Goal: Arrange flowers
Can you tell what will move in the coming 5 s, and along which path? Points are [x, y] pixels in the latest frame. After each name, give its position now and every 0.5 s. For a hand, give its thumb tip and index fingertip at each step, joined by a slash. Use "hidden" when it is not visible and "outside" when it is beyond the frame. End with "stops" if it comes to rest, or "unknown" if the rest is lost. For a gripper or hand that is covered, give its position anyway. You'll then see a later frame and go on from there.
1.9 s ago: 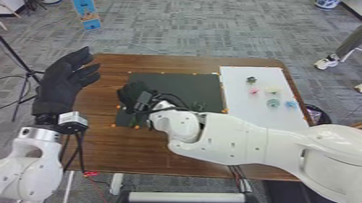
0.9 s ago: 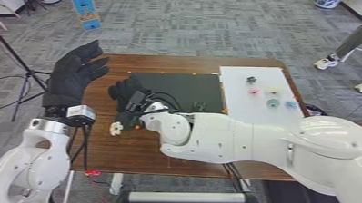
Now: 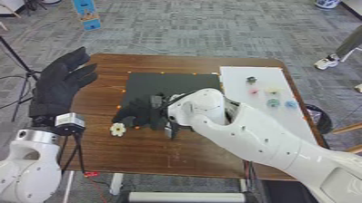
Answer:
white flower: [118, 130] [118, 130] [118, 127] [117, 126] hidden hidden [123, 120] stops
left hand: [63, 65]/[85, 48] [63, 64]/[84, 46] [63, 62]/[84, 44] [64, 61]/[85, 44] [64, 63]/[85, 46] [64, 64]/[85, 47] [62, 67]/[83, 50] [58, 74]/[79, 59] [60, 80]/[81, 65] stops
right hand: [135, 123]/[113, 121] [120, 138]/[100, 137] [122, 142]/[107, 140] [123, 141]/[113, 137] [126, 134]/[118, 127] [128, 136]/[120, 127] [135, 134]/[126, 125] [177, 116]/[170, 107] [261, 97]/[268, 85] [274, 102]/[283, 92] [267, 109]/[275, 100]

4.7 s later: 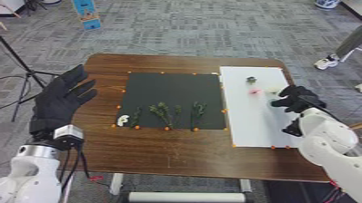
pale teal flower: [273, 103] [267, 105] [264, 104] [255, 103] [227, 97] [201, 93] [179, 92] [157, 91] [141, 92] [135, 95] [133, 99]
left hand: [61, 81]/[83, 66] [61, 81]/[83, 66] [62, 81]/[83, 66] [63, 80]/[85, 66] [64, 79]/[86, 65] [69, 76]/[91, 61] [81, 69]/[102, 54] [92, 62]/[114, 47] [99, 58]/[121, 42] stops
right hand: [271, 104]/[279, 95] [264, 111]/[271, 101] [258, 110]/[261, 97] [254, 108]/[254, 97] [229, 102]/[227, 91] [204, 98]/[201, 87] [182, 97]/[178, 86] [159, 95]/[155, 84] [144, 95]/[140, 84] [140, 99]/[136, 87] [137, 102]/[130, 91]

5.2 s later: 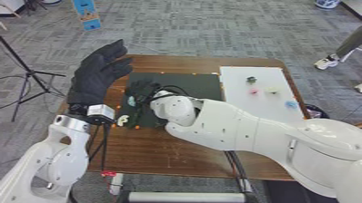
left hand: [101, 56]/[122, 41] [100, 57]/[122, 42] [99, 59]/[121, 43] [94, 61]/[117, 45] [85, 65]/[108, 50] [87, 65]/[109, 50] [86, 63]/[109, 48] [89, 62]/[112, 46] [89, 61]/[112, 46] [85, 66]/[107, 51] [81, 75]/[102, 60]
right hand: [136, 104]/[127, 93] [137, 104]/[128, 94] [137, 104]/[129, 94] [138, 105]/[128, 93] [143, 107]/[134, 95] [143, 111]/[140, 101] [141, 113]/[139, 102] [140, 112]/[137, 101] [138, 110]/[133, 100] [157, 95]/[156, 81] [209, 81]/[216, 62]

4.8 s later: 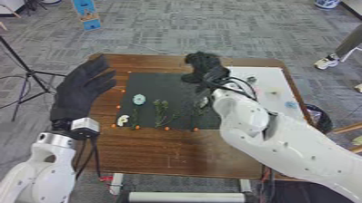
blue flower: [291, 104] hidden [291, 104] [290, 105] [290, 105] hidden hidden hidden hidden [152, 95] [155, 100]
left hand: [83, 70]/[103, 55] [79, 81]/[100, 66] [75, 83]/[96, 69] [76, 85]/[96, 72] [76, 87]/[96, 74] [74, 86]/[94, 72] [75, 85]/[95, 70] [76, 63]/[96, 48] [78, 51]/[99, 35] [82, 52]/[103, 35] [84, 53]/[105, 36]
right hand: [183, 78]/[187, 60] [248, 84]/[259, 64] [294, 95]/[307, 80] [290, 103]/[300, 89] [285, 110]/[292, 98] [282, 108]/[286, 96] [213, 85]/[211, 73] [181, 96]/[178, 84] [158, 101]/[154, 88] [153, 100]/[148, 87] [156, 103]/[150, 91]

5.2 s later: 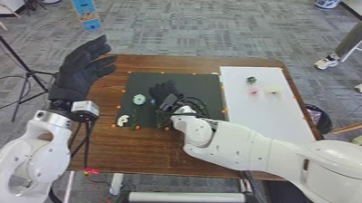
left hand: [85, 53]/[105, 36] [82, 59]/[102, 43] [73, 67]/[93, 51] [70, 72]/[90, 57] [71, 71]/[90, 56] stops
right hand: [157, 105]/[151, 92] [157, 105]/[149, 91] [174, 100]/[168, 78] [232, 86]/[234, 66] [247, 104]/[244, 90] [246, 103]/[243, 91] [249, 98]/[246, 86] [252, 92]/[250, 81] [251, 95]/[249, 83] [255, 97]/[253, 85] [244, 92]/[242, 80]

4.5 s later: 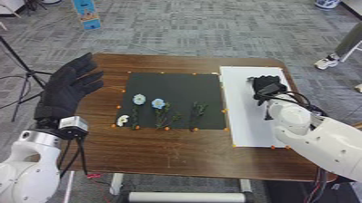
pink flower: hidden hidden hidden [195, 97] hidden hidden hidden hidden hidden [173, 108] [173, 108]
left hand: [71, 69]/[91, 54] [70, 68]/[90, 53] [70, 68]/[89, 53] [76, 69]/[97, 55] [73, 72]/[94, 59] [69, 76]/[90, 63] [70, 79]/[91, 66] [74, 81]/[94, 69] [73, 82]/[93, 70] [71, 85]/[90, 72] [69, 84]/[88, 70]
right hand: [255, 97]/[253, 85] [244, 92]/[242, 80] [234, 86]/[231, 75] [196, 98]/[192, 87] [187, 101]/[183, 90] [178, 103]/[174, 92] [172, 105]/[168, 93] [172, 106]/[167, 93] [170, 103]/[164, 90] [168, 95]/[159, 86] [192, 108]/[179, 107]

